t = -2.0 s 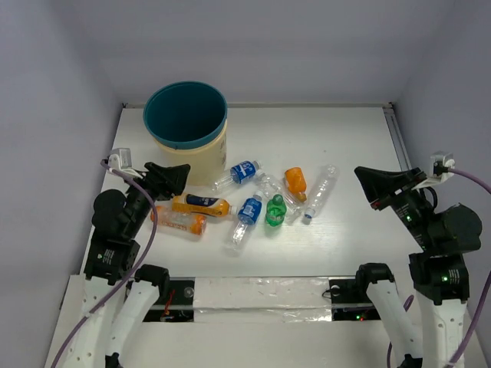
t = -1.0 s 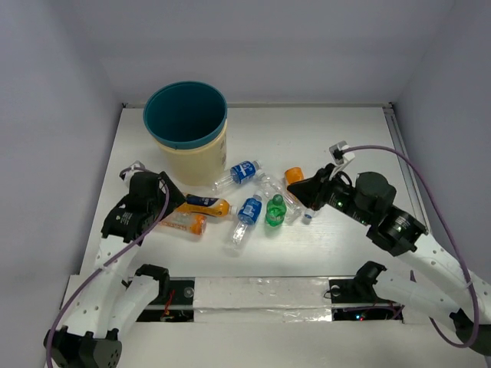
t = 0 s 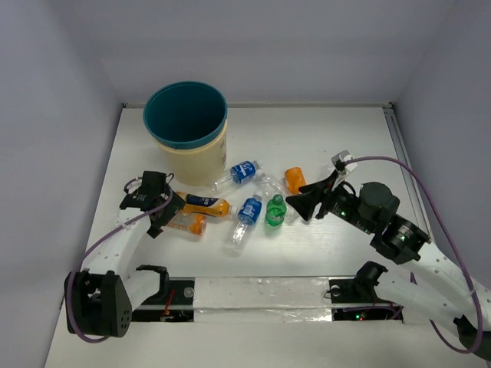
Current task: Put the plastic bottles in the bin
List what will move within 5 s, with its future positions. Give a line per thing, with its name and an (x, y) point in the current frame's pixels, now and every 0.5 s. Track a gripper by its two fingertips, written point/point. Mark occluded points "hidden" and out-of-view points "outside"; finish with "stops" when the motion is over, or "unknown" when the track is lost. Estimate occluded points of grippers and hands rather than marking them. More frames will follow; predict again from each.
clear bottle with orange label: (174, 219) (172, 217) (168, 189) (154, 123) (175, 101) (190, 127) (183, 140) hidden hidden hidden hidden
green bottle: (275, 211) (275, 211) (275, 211) (275, 211) (275, 209) (270, 192) (232, 126) (197, 120) (191, 121) stops
left gripper: (153, 238)/(186, 202) (158, 227)/(181, 204) (156, 188)/(176, 180) (147, 129)/(164, 116) (153, 102)/(179, 91) (136, 116)/(186, 104) (163, 176)/(185, 163) (172, 221)/(203, 196) (173, 227)/(205, 197) (176, 221)/(201, 194) (180, 215)/(195, 197)
right gripper: (286, 200)/(300, 189) (283, 203)/(298, 189) (272, 210)/(285, 189) (274, 209)/(277, 184) (275, 204)/(279, 181) (271, 187)/(276, 168) (239, 123)/(240, 111) (203, 111)/(209, 87) (235, 161)/(225, 142) (242, 218)/(246, 190) (240, 226)/(243, 199)

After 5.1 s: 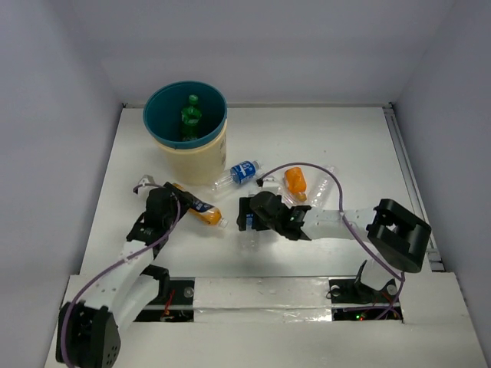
orange bottle with navy label: (197, 205) (184, 152) (182, 124) (189, 134) stops
clear bottle with blue label: (252, 220) (252, 216) (249, 176) (235, 119) (195, 84) (192, 121) stops
clear bottle with blue label: (236, 176) (236, 176) (236, 176) (236, 176) (236, 176) (236, 176) (236, 176) (236, 176) (236, 178) (233, 170) (212, 133)
left gripper: (181, 214)/(193, 198) (169, 162)/(180, 142) (144, 122)/(174, 102) (126, 119)/(178, 101) (181, 170)/(189, 159) (205, 191)/(211, 172) (238, 185)/(227, 151) (252, 179)/(223, 143) (251, 189)/(225, 158) (244, 185)/(223, 161) (225, 147)/(203, 131)
right gripper: (240, 228)/(242, 201) (244, 220)/(256, 201) (239, 180)/(257, 167) (224, 125)/(245, 117) (184, 85)/(205, 78) (192, 110)/(206, 94) (248, 140)/(242, 120) (296, 195)/(289, 181) (283, 207)/(285, 185) (271, 202)/(274, 174) (264, 199)/(260, 170)

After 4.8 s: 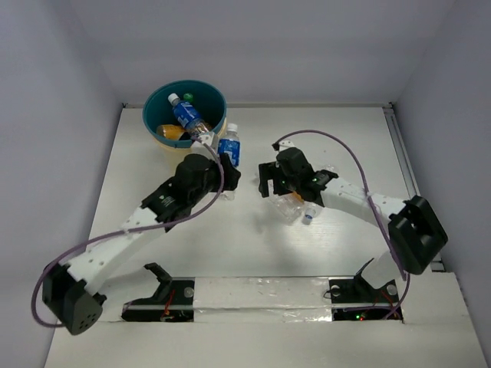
clear bottle with blue label: (229, 162) (186, 88) (172, 100) (171, 118) (169, 120) (171, 119) stops
clear bottle with white cap: (279, 197) (276, 199) (274, 183) (241, 105) (207, 83) (197, 99) (193, 105) stops
small orange bottle: (296, 184) (296, 184) (296, 184) (296, 184) (296, 184) (296, 184) (296, 184) (296, 184) (296, 184) (288, 184) (261, 150)
left gripper: (239, 176)/(221, 158) (203, 103)/(176, 90) (186, 111)/(163, 103) (144, 125)/(177, 116) (183, 163)/(197, 153) (221, 191)/(225, 185) (255, 195)/(240, 175) (285, 188)/(274, 160) (301, 187)/(279, 166) (298, 188)/(276, 175) (272, 151)/(252, 138)
right gripper: (264, 195)/(262, 166) (263, 205)/(257, 176) (265, 191)/(272, 166) (229, 111)/(249, 99) (195, 86)/(217, 80) (184, 95)/(207, 85) (209, 106)/(226, 92) (313, 164)/(316, 149) (318, 180)/(332, 184) (314, 178)/(332, 188) (312, 182)/(329, 188)

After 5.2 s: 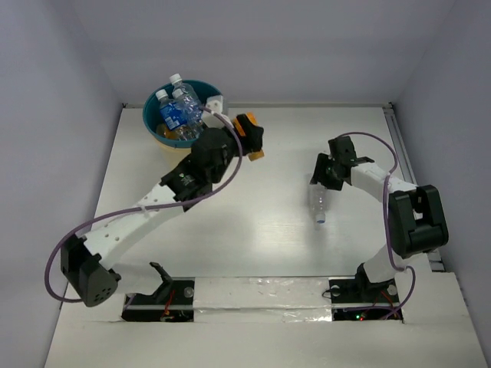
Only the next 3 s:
clear bottle with white cap: (193, 106) (193, 106) (193, 105) (193, 105) (190, 106) (185, 108) (183, 110)
small orange bottle: (249, 135) hidden hidden hidden (163, 125) stops
clear bottle with blue-topped cap: (319, 192) (292, 166) (255, 117) (219, 76) (207, 88) (204, 99) (206, 98)
left gripper: (262, 135)/(242, 121) (188, 107)/(185, 95) (140, 110)/(167, 98) (126, 122)/(172, 107) (112, 121)/(171, 110) (115, 122)/(170, 110) (152, 131)/(172, 110)
right gripper: (311, 183)/(328, 188) (284, 157)/(303, 161) (247, 108)/(267, 112) (209, 66)/(228, 73) (197, 81)/(215, 86) (194, 89)/(216, 94) (289, 118)/(301, 119)

